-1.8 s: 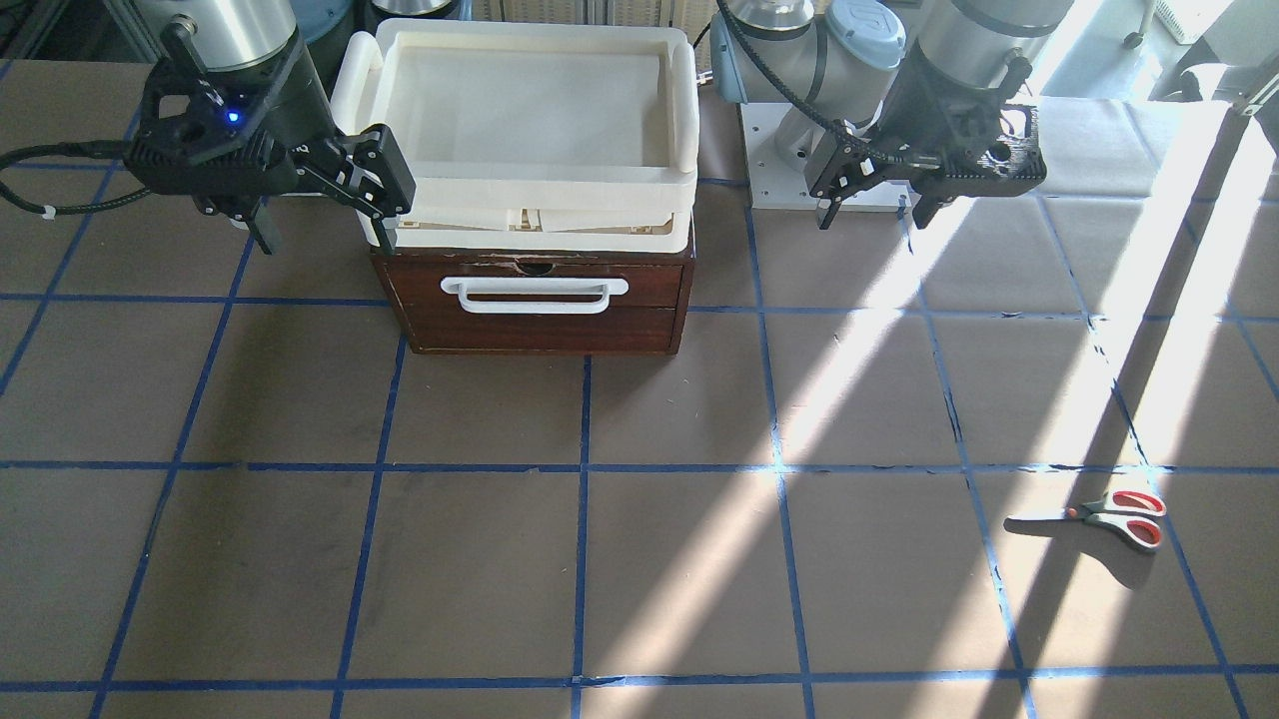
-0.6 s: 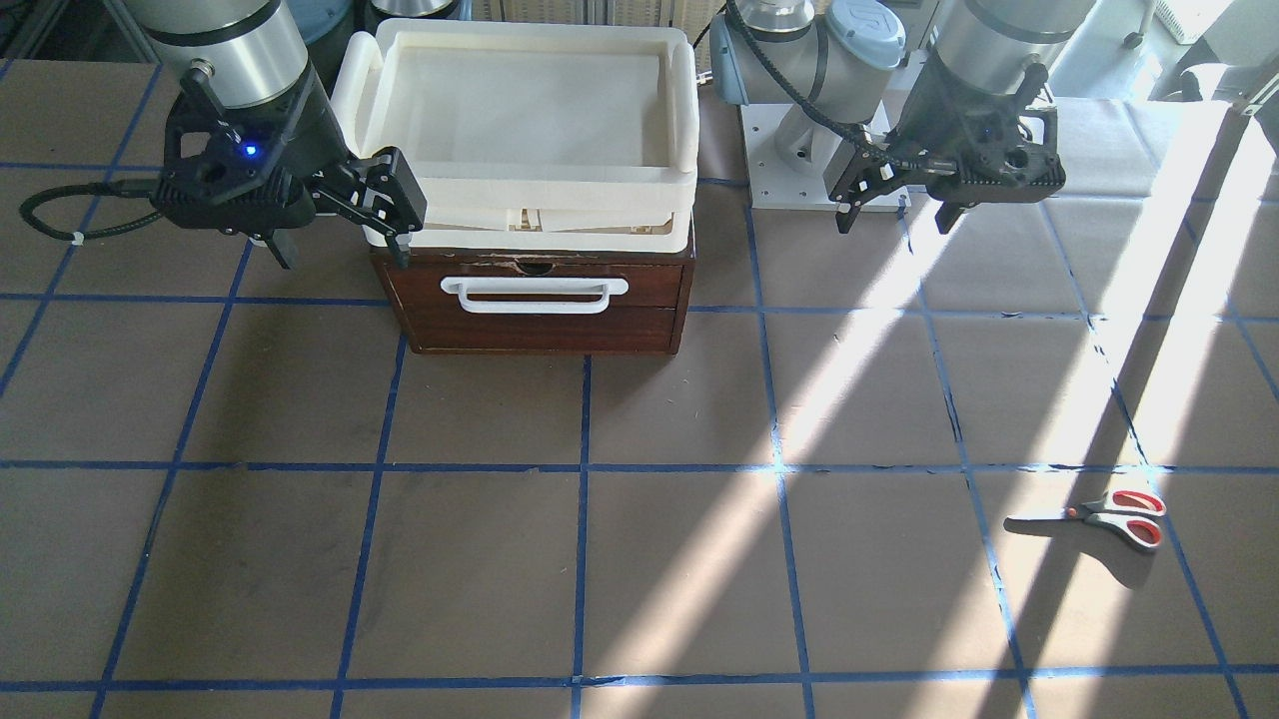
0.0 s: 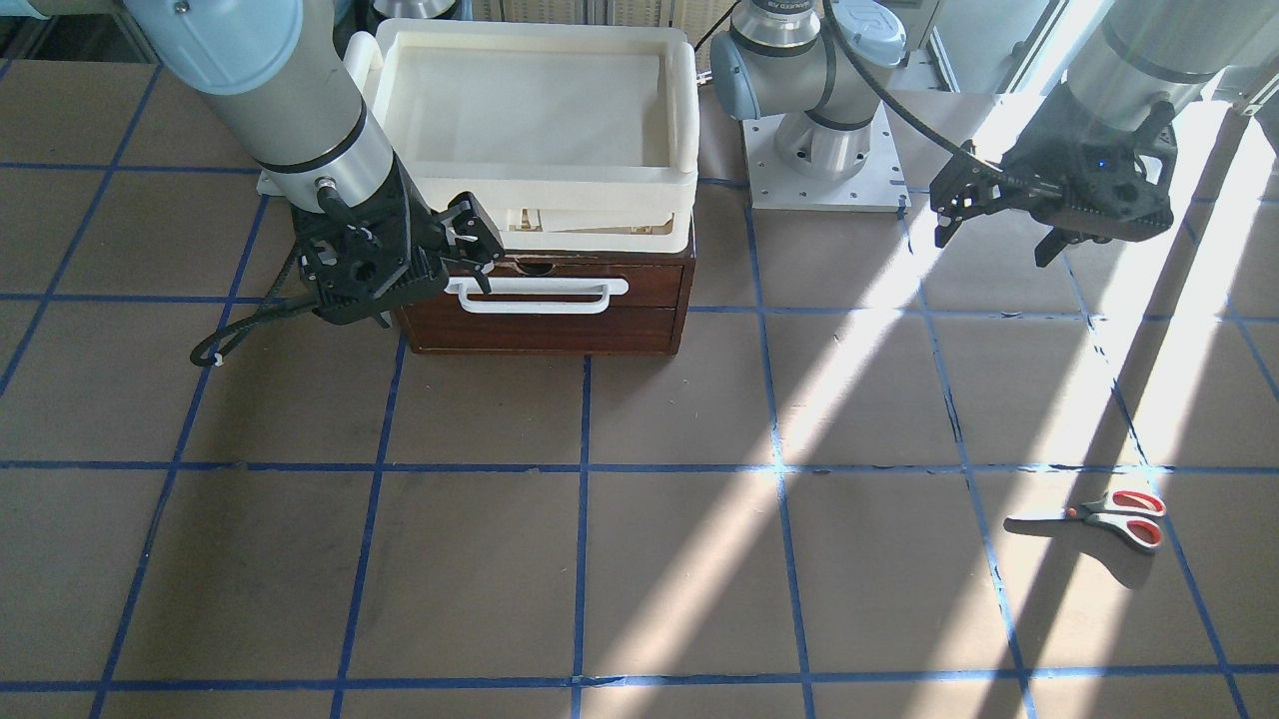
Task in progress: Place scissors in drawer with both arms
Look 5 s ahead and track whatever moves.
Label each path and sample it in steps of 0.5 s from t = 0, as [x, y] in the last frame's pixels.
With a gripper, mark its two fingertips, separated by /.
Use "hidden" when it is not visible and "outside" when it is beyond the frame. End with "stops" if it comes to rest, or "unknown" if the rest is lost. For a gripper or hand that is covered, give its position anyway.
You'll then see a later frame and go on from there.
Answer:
wooden drawer with white handle: [534, 264] [534, 264] [534, 264] [534, 264] [534, 264] [534, 264] [534, 264] [533, 272] [532, 285] [532, 303] [533, 326]
robot's left gripper: [1033, 261]/[941, 243] [1121, 314]/[1031, 274] [1156, 379]/[1082, 318] [1155, 442]/[1103, 372] [1153, 482]/[1114, 411] [1146, 513]/[1112, 444] [1121, 524]/[1092, 456] [1108, 534]/[1082, 467] [1102, 539]/[1077, 474] [1094, 536]/[1077, 489] [1083, 520]/[1081, 516]
robot's right gripper: [483, 285]/[393, 316] [509, 286]/[453, 354] [507, 292]/[485, 372] [533, 302]/[528, 382] [544, 302]/[546, 380] [539, 295]/[541, 372] [529, 297]/[533, 370] [530, 307]/[533, 373] [524, 340]/[527, 393] [528, 383]/[531, 437] [529, 411]/[531, 466]

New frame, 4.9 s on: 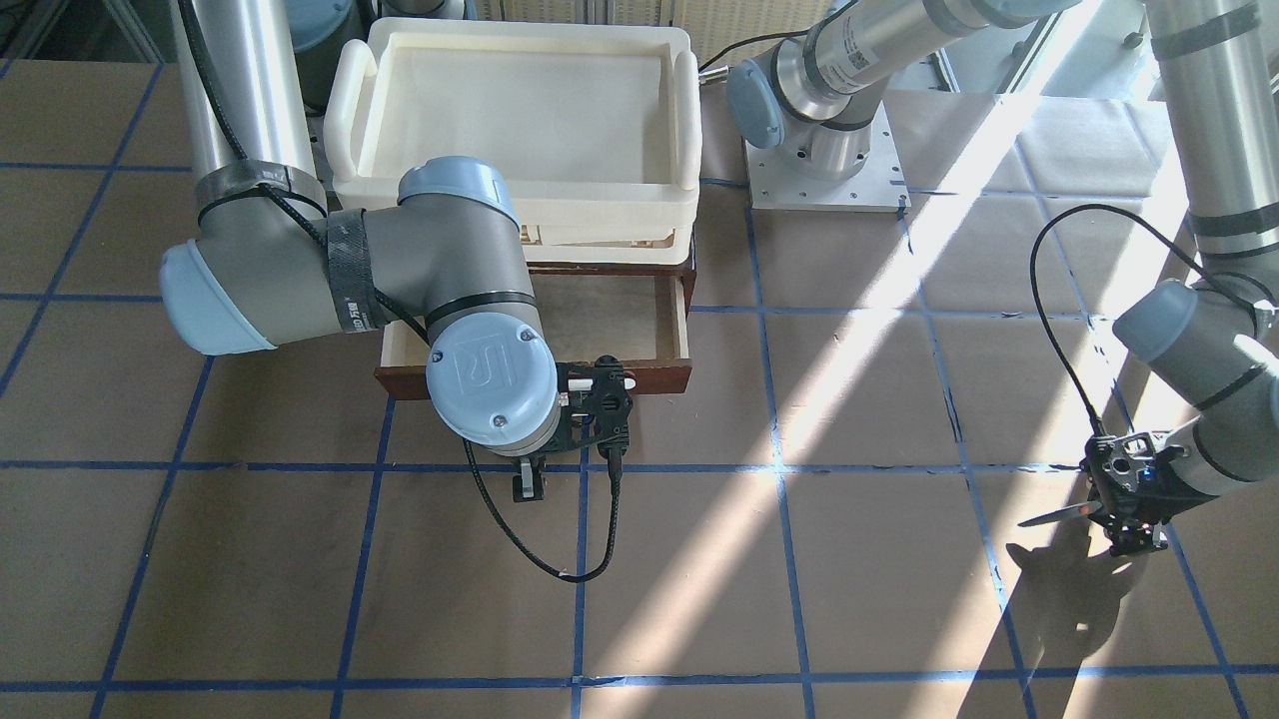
red-handled scissors: [1103, 511] [1094, 509] [1086, 507] [1056, 497] [1006, 480] [955, 463] [864, 435] [773, 403] [682, 364] [600, 329] [588, 324]
wooden drawer with white handle: [534, 322] [532, 337] [530, 352] stops
robot's left gripper: [1083, 522]/[1079, 512] [1087, 525]/[1086, 521] [1073, 529]/[1073, 529] [1027, 512]/[1027, 512] [983, 495]/[983, 495] [927, 479]/[927, 479] [838, 459]/[838, 459] [744, 428]/[744, 428] [637, 382]/[637, 382] [584, 356]/[584, 356] [576, 351]/[576, 351]
robot's right gripper: [530, 403]/[533, 458] [521, 428]/[522, 484] [521, 451]/[523, 507] [523, 462]/[526, 519] [514, 435]/[513, 520] [497, 367]/[469, 455] [432, 256]/[353, 321] [403, 176]/[299, 200] [402, 164]/[296, 166] stops

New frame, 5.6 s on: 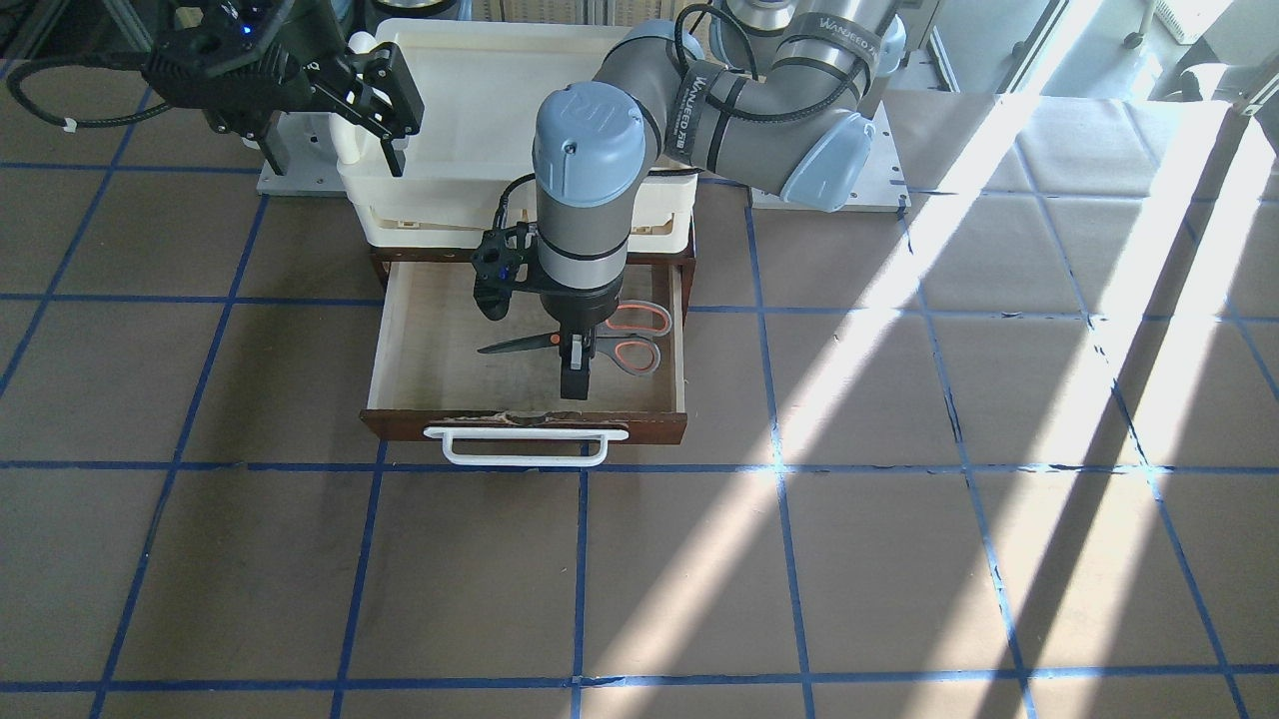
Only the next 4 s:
red-handled scissors: [586, 340] [584, 368] [583, 387] stops
robot's left gripper: [575, 361]/[575, 361] [575, 381]/[577, 340] [589, 365]/[576, 296] [653, 339]/[606, 277] [784, 331]/[697, 289] [867, 299]/[769, 274] [943, 276]/[845, 264] [951, 256]/[857, 255] [948, 245]/[856, 247]

